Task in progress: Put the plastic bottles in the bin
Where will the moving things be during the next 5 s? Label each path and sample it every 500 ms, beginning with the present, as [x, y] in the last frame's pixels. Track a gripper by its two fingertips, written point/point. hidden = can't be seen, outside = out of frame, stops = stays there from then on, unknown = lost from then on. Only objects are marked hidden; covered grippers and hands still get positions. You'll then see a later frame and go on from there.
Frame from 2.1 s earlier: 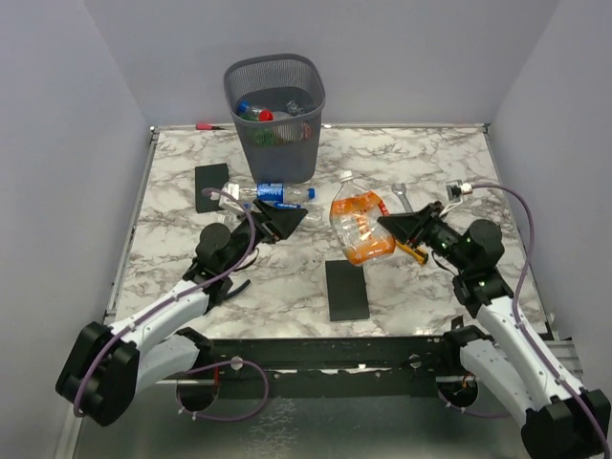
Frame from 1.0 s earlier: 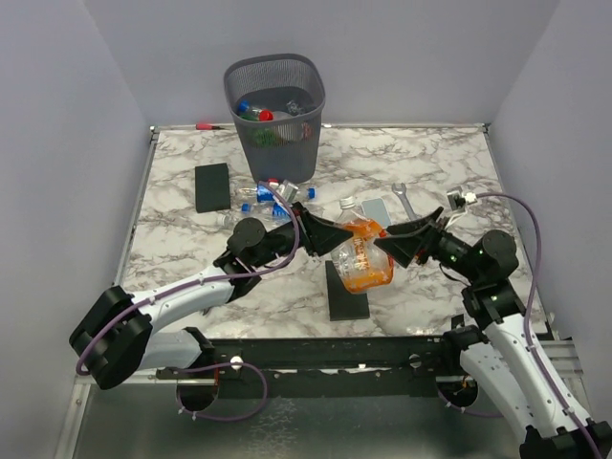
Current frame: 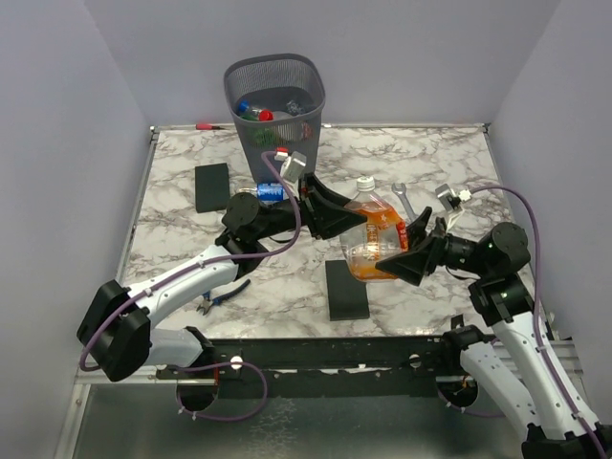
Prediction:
orange-label plastic bottle: [373, 234] [379, 227] [385, 220] [390, 217] [390, 217] [364, 172] [321, 96] [295, 51] [291, 51] [298, 81] [297, 93]
robot's left gripper: [365, 207]/[367, 215] [361, 197]/[366, 210] [314, 146]/[338, 155] [360, 166]/[394, 175] [373, 168]/[398, 175] [382, 172]/[392, 175] [305, 58]/[318, 59] [271, 5]/[284, 10] [266, 11]/[275, 18] [281, 43]/[289, 49] [279, 47]/[300, 59]
robot's right gripper: [377, 263]/[378, 243] [372, 259]/[373, 246] [378, 250]/[387, 237] [382, 244]/[396, 234] [382, 244]/[395, 235] [378, 248]/[397, 234] [389, 256]/[402, 230] [382, 267]/[396, 247] stops

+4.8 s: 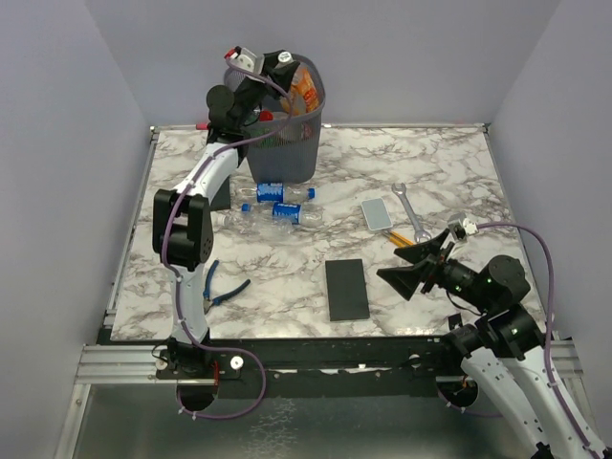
orange-label plastic bottle: [298, 88] [294, 102] stops
blue-label plastic bottle: [285, 213] [285, 213] [285, 213] [285, 213] [285, 213] [284, 222] [284, 231] [286, 234] [288, 234] [310, 233] [333, 233]
robot's left gripper: [284, 51]/[295, 59] [265, 33]/[297, 47] [193, 68]/[230, 54] [224, 229]/[250, 211] [225, 241]/[249, 223] [239, 229]/[267, 220] [244, 233]/[272, 226] [244, 237]/[271, 229] [243, 238]/[271, 230] [251, 221]/[277, 214] [308, 192]/[324, 194]
robot's right gripper: [379, 270]/[394, 251] [378, 270]/[394, 251] [378, 262]/[396, 247] [342, 247]/[363, 242] [304, 210]/[328, 202] [297, 226]/[317, 217] [297, 231]/[321, 218] [288, 245]/[307, 224] [290, 261]/[304, 246] [316, 263]/[330, 250] [334, 276]/[345, 261]

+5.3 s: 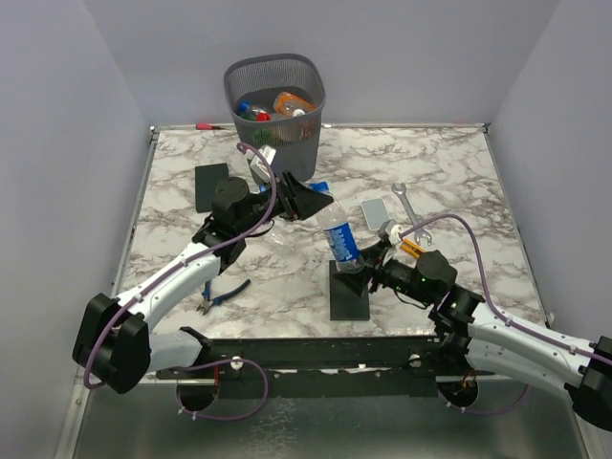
blue-label plastic bottle: [338, 233] [339, 233] [338, 233] [335, 224] [304, 160] [264, 84] [253, 71] [255, 82] [257, 90] stops
robot's left gripper: [320, 198]/[333, 198] [329, 197]/[338, 197] [334, 196]/[338, 196] [331, 177]/[336, 178] [286, 111]/[296, 114] [234, 6]/[250, 6] [215, 25]/[226, 22] [239, 54]/[249, 51] [224, 59]/[245, 50] [223, 50]/[230, 46] [225, 47]/[232, 42]
robot's right gripper: [334, 271]/[345, 256] [335, 272]/[346, 257] [335, 276]/[346, 260] [328, 267]/[347, 242] [355, 255]/[373, 230] [371, 254]/[393, 235] [373, 262]/[395, 245] stops

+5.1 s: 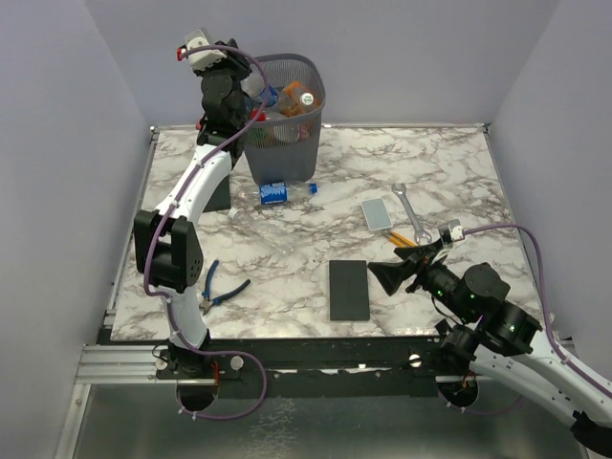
blue-label plastic bottle: [261, 91] [262, 98] [262, 105] stops
clear unlabelled plastic bottle: [264, 231] [264, 231] [264, 231] [264, 231] [264, 231] [264, 231] [264, 231] [264, 231] [269, 233] [294, 241] [319, 248]
robot's left gripper: [223, 45]/[231, 40] [219, 63]/[239, 53] [199, 48]/[228, 36] [190, 86]/[210, 77] [215, 89]/[223, 84] [216, 92]/[229, 85] [180, 103]/[214, 85] [206, 224]/[234, 208] [209, 235]/[238, 220] [223, 232]/[249, 220] [268, 224]/[289, 220]
robot's right gripper: [370, 262]/[394, 248] [370, 262]/[394, 248] [368, 262]/[392, 249] [367, 263]/[392, 249] [368, 264]/[394, 251] [366, 264]/[392, 251] [336, 251]/[365, 241] [279, 245]/[303, 229] [265, 246]/[285, 227] [276, 250]/[286, 240] [322, 269]/[332, 259]

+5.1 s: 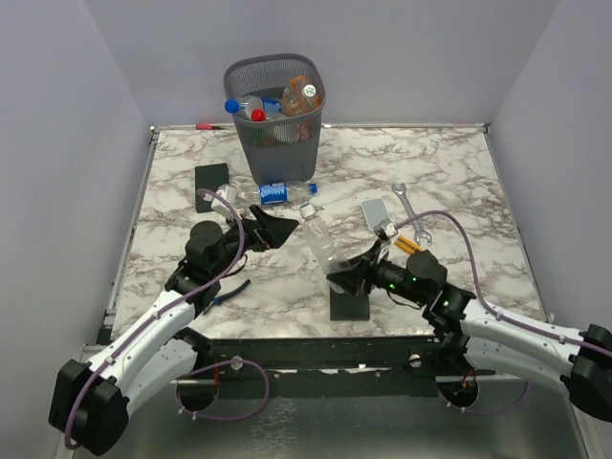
clear unlabelled plastic bottle: [326, 251] [327, 248] [328, 246] [328, 244] [330, 247] [332, 250] [336, 247] [337, 245] [336, 233] [334, 183] [334, 133]
robot's left gripper: [278, 222]/[298, 221] [311, 203]/[328, 209] [322, 207]/[333, 213] [325, 212]/[328, 214] [328, 217]/[332, 222] [338, 220]/[340, 227] [335, 197]/[341, 215] [338, 185]/[348, 197] [343, 199]/[348, 204] [328, 128]/[336, 132] [293, 38]/[305, 40]
robot's right gripper: [329, 273]/[338, 264] [330, 270]/[337, 261] [324, 269]/[332, 258] [328, 270]/[336, 259] [319, 279]/[334, 253] [314, 276]/[319, 260] [316, 273]/[322, 258] [317, 270]/[324, 255] [317, 276]/[329, 254] [349, 247]/[367, 221] [377, 250]/[399, 228]

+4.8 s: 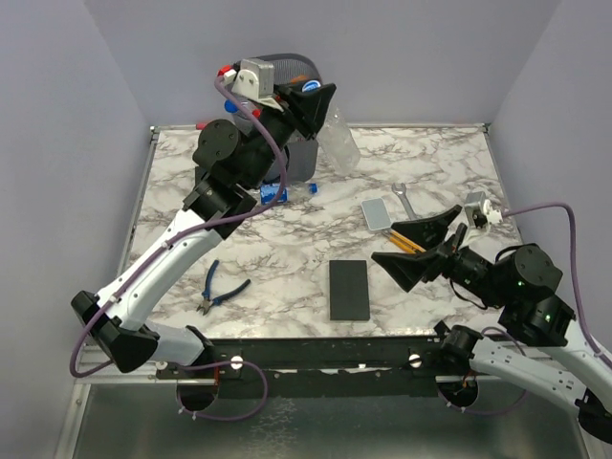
clear unlabelled plastic bottle: [334, 133] hidden hidden hidden [256, 99] stops
blue-label plastic bottle: [276, 193] [276, 193] [276, 193] [276, 193] [276, 193] [276, 193] [276, 193] [276, 193] [276, 193] [280, 197] [285, 204]
robot's left gripper: [319, 78]/[329, 81] [245, 6]/[257, 5] [264, 51]/[273, 50] [244, 53]/[277, 46] [239, 8]/outside [247, 165]/[282, 155] [210, 220]/[242, 210] [208, 234]/[240, 225] stops
robot's right gripper: [373, 251]/[391, 223] [380, 256]/[404, 239] [382, 257]/[406, 242] [377, 258]/[402, 245] [373, 254]/[400, 242] [350, 241]/[383, 234] [323, 199]/[348, 211] [311, 179]/[325, 201] [307, 171]/[316, 194] [306, 187]/[309, 197] [328, 199]/[335, 205]

